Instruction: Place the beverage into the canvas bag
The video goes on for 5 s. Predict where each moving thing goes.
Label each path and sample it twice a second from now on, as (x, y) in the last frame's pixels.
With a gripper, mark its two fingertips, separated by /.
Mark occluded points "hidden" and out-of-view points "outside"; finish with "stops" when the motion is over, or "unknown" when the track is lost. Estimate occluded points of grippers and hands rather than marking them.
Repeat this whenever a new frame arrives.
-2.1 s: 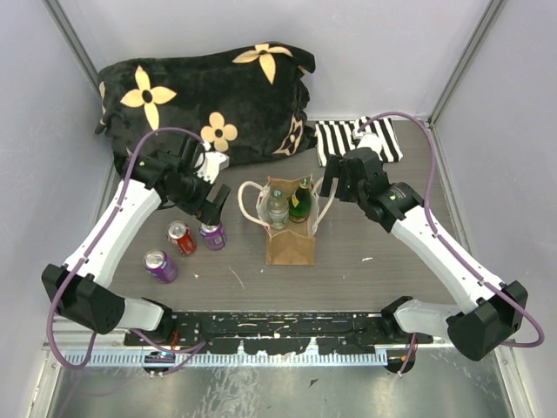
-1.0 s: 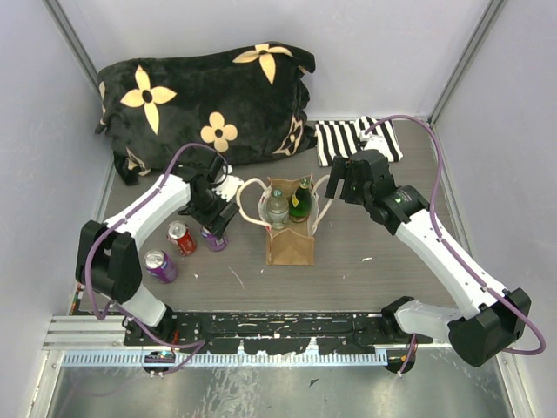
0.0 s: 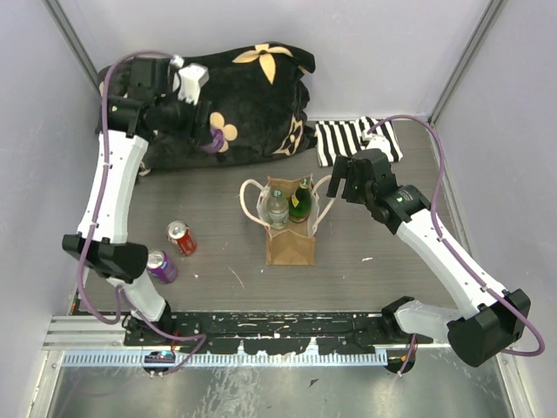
purple soda can: (207, 138) (289, 194) (297, 211) (298, 221) stops
left gripper: (202, 128)/(200, 146) (291, 185)/(280, 200) (302, 202)/(291, 216) (304, 211)/(294, 224) (302, 213)/(297, 227) (298, 213)/(300, 229) (295, 212)/(301, 231) (277, 198)/(281, 214) (176, 171)/(186, 185) (171, 214)/(186, 228) (171, 230)/(184, 243)
right gripper: (331, 196)/(346, 199) (336, 198)/(351, 201) (338, 200)/(352, 204) (339, 205)/(354, 208) (341, 205)/(355, 208) (342, 205)/(357, 209) (342, 206)/(357, 209) stops

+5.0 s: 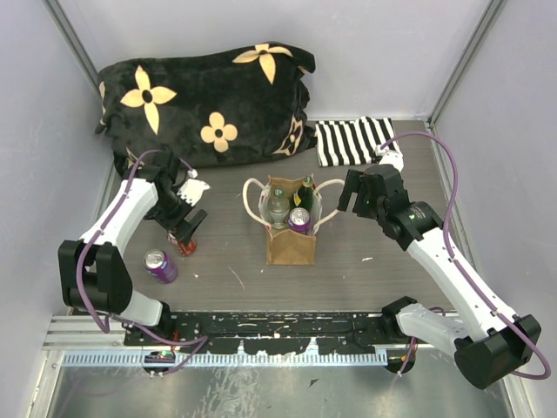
red cola can: (182, 239) (186, 225) (236, 134) (287, 201) (279, 218) (276, 223) (277, 226) hidden hidden (281, 233) (281, 233)
left gripper: (171, 231)/(184, 244) (176, 215)/(186, 226) (227, 123)/(221, 145) (287, 189)/(276, 205) (283, 206)/(270, 220) (281, 212)/(268, 225) (280, 217)/(268, 230) (281, 222)/(270, 235) (282, 223)/(271, 238) (276, 209)/(274, 225) (207, 181)/(215, 195)

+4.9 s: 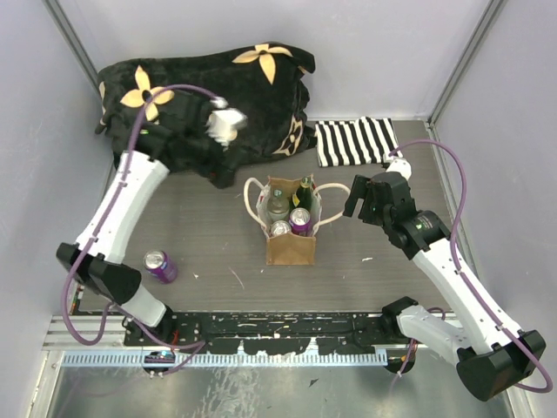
purple soda can: (161, 266) (161, 266) (161, 266) (161, 266) (167, 244) (197, 165) (263, 193) (297, 211) (298, 218) (300, 230) (300, 232)
left gripper: (216, 172)/(223, 187) (144, 240)/(160, 253) (144, 253)/(159, 266) (146, 257)/(161, 270) (155, 237)/(165, 249) (190, 156)/(186, 177) (260, 182)/(251, 201) (296, 200)/(284, 217) (298, 207)/(286, 223) (302, 221)/(290, 238) (302, 225)/(291, 242)
right gripper: (347, 215)/(362, 219) (346, 220)/(361, 224) (346, 222)/(361, 226) (346, 223)/(361, 226) (346, 223)/(361, 226) (347, 223)/(361, 226) (348, 224)/(363, 227) stops

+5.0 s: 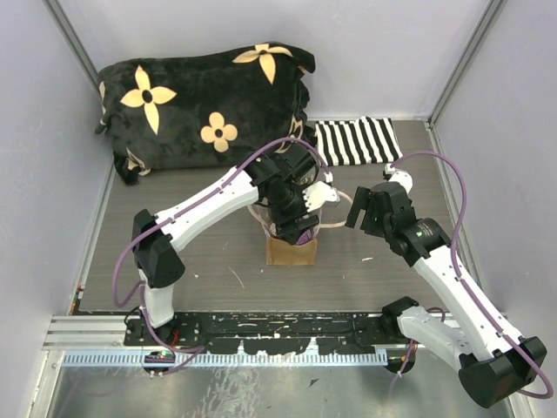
left gripper: (302, 226)/(292, 242) (302, 229)/(295, 246) (300, 230)/(298, 248) (292, 229)/(302, 245) (286, 227)/(305, 238) (286, 229)/(307, 239) (288, 233)/(309, 241) (289, 235)/(310, 244) (284, 233)/(313, 249) (286, 231)/(317, 251) (293, 222)/(317, 241)
right gripper: (349, 226)/(364, 230) (349, 227)/(364, 230) (349, 227)/(364, 230) (349, 229)/(364, 231) (349, 230)/(364, 232) (349, 234)/(364, 237) (350, 238)/(365, 241) (350, 239)/(364, 242) (350, 239)/(364, 242) (347, 238)/(362, 241) (346, 235)/(360, 238)

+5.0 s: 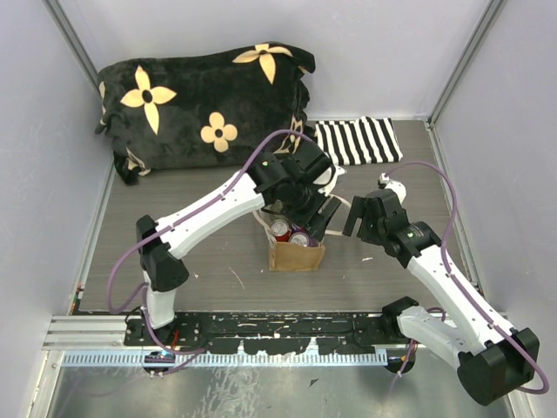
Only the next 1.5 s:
left gripper: (293, 221)/(317, 240) (295, 234)/(303, 241) (300, 239)/(307, 245) (303, 211)/(320, 221)
right gripper: (346, 235)/(360, 238) (344, 228)/(359, 231) (345, 228)/(359, 231) (345, 219)/(361, 222)

